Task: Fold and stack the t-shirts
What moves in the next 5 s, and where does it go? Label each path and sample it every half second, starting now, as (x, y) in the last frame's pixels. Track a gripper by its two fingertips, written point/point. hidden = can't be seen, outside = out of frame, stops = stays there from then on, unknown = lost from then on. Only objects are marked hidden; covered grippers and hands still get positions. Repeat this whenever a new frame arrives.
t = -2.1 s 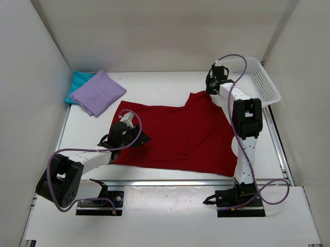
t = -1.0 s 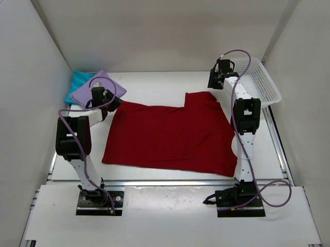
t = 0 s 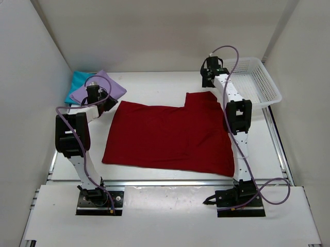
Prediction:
robot's left gripper: (115, 103)/(117, 102) (115, 102)/(117, 100) (122, 97)/(126, 96) (119, 104)/(123, 102) (119, 102)/(122, 101) stops
robot's right gripper: (206, 87)/(212, 87) (211, 89)/(219, 89) (209, 91)/(217, 92) (207, 90)/(209, 90) (205, 87)/(210, 87) (211, 88)/(218, 89) (205, 93)/(207, 93) (202, 90)/(211, 91) (207, 86)/(215, 87) (205, 88)/(210, 89) (208, 88)/(209, 89)

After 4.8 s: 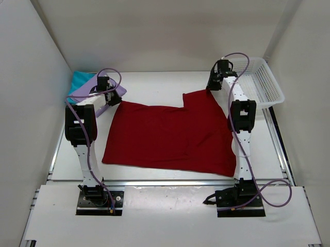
red t-shirt: (174, 136) (174, 136) (174, 136) (174, 135) (174, 135) (169, 139) (169, 142) (170, 146) stops
robot's left gripper: (120, 102)/(121, 101) (117, 93)/(120, 92) (118, 103)/(123, 102) (122, 102)/(123, 102) (116, 105)/(116, 105) (112, 104)/(112, 104) (106, 107)/(106, 107) (106, 121)/(106, 121) (102, 130)/(104, 127) (129, 134)/(130, 132) (129, 140)/(130, 139)
robot's right gripper: (207, 88)/(210, 89) (207, 89)/(208, 89) (209, 85)/(210, 85) (204, 83)/(205, 83) (211, 88)/(212, 88) (217, 111)/(218, 112) (221, 118)/(223, 119) (223, 139)/(224, 140) (222, 144)/(227, 147) (203, 139)/(210, 140) (197, 132)/(200, 133)

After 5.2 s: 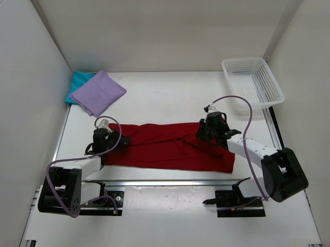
red t-shirt: (170, 146) (170, 146) (170, 146) (170, 146) (170, 146) (170, 146) (170, 146) (168, 143) (164, 135) (163, 115) (164, 110)
robot's left gripper: (129, 140)/(130, 139) (131, 137)/(132, 136) (139, 133)/(141, 132) (140, 135)/(142, 134) (139, 135)/(141, 134) (137, 133)/(138, 132) (125, 131)/(126, 130) (120, 123)/(121, 121) (143, 133)/(145, 132) (142, 141)/(144, 140) (135, 138)/(138, 137)
robot's right gripper: (196, 135)/(197, 135) (189, 152)/(192, 152) (189, 151)/(195, 150) (190, 155)/(192, 155) (189, 154)/(190, 154) (196, 145)/(199, 145) (214, 134)/(215, 135) (208, 130)/(212, 131) (189, 122)/(191, 122) (181, 82)/(188, 84) (166, 135)/(173, 133)

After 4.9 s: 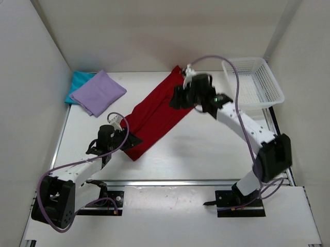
red t-shirt: (164, 110) (164, 110) (177, 117) (181, 120) (182, 123) (180, 124) (180, 117) (181, 109) (181, 108) (181, 108) (175, 116)
robot's left gripper: (139, 142)/(142, 140) (134, 138)/(137, 136) (138, 142)/(141, 141) (146, 157)/(152, 158) (154, 163)/(157, 163) (147, 172)/(147, 172) (152, 138)/(152, 138) (158, 111)/(158, 111) (156, 106)/(159, 104) (164, 129)/(166, 128) (157, 148)/(159, 147)
robot's right gripper: (170, 104)/(177, 102) (150, 145)/(158, 145) (181, 145)/(183, 145) (197, 161)/(204, 162) (197, 170)/(200, 170) (196, 176)/(197, 176) (199, 147)/(200, 148) (204, 115)/(205, 115) (202, 105)/(206, 107) (193, 133)/(194, 133) (193, 151)/(194, 151)

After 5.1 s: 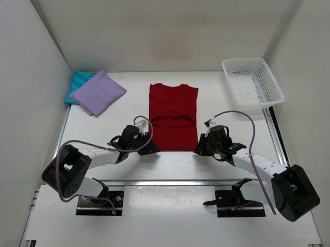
red t-shirt: (173, 118) (173, 118) (173, 118) (173, 118) (173, 118) (173, 118) (171, 128) (171, 129) (171, 117) (172, 113) (171, 118)
robot's left gripper: (157, 150)/(159, 150) (161, 145)/(163, 145) (159, 147)/(161, 147) (154, 145)/(156, 144) (144, 148)/(150, 147) (150, 147)/(150, 147) (146, 159)/(146, 159) (144, 140)/(144, 140) (150, 100)/(150, 100) (142, 101)/(147, 97) (158, 122)/(158, 122)
robot's right gripper: (194, 151)/(195, 151) (177, 131)/(178, 131) (174, 122)/(175, 122) (183, 110)/(184, 110) (196, 150)/(203, 150) (194, 148)/(195, 148) (192, 162)/(193, 162) (193, 151)/(194, 151) (197, 103)/(198, 103) (192, 95)/(200, 97) (187, 124)/(188, 124)

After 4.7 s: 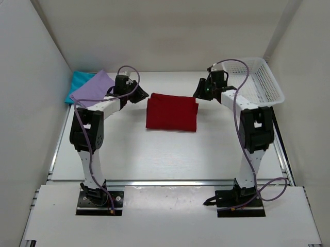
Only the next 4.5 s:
red t-shirt: (172, 113) (171, 120) (170, 127) (169, 131) (169, 131) (170, 130) (168, 109) (116, 91) (89, 88) (87, 90)
robot's left gripper: (146, 97)/(149, 95) (155, 129)/(155, 129) (153, 126)/(153, 126) (151, 118)/(151, 118) (142, 117)/(147, 114) (143, 131)/(150, 128) (161, 111)/(161, 111) (99, 67)/(101, 64) (78, 112)/(81, 99) (123, 118)/(133, 111)
robot's right gripper: (193, 96)/(198, 97) (187, 128)/(188, 128) (187, 130)/(188, 130) (188, 120)/(189, 120) (183, 114)/(192, 115) (187, 136)/(197, 136) (190, 136)/(200, 137) (189, 139)/(198, 140) (185, 147)/(194, 147) (189, 152)/(192, 151)

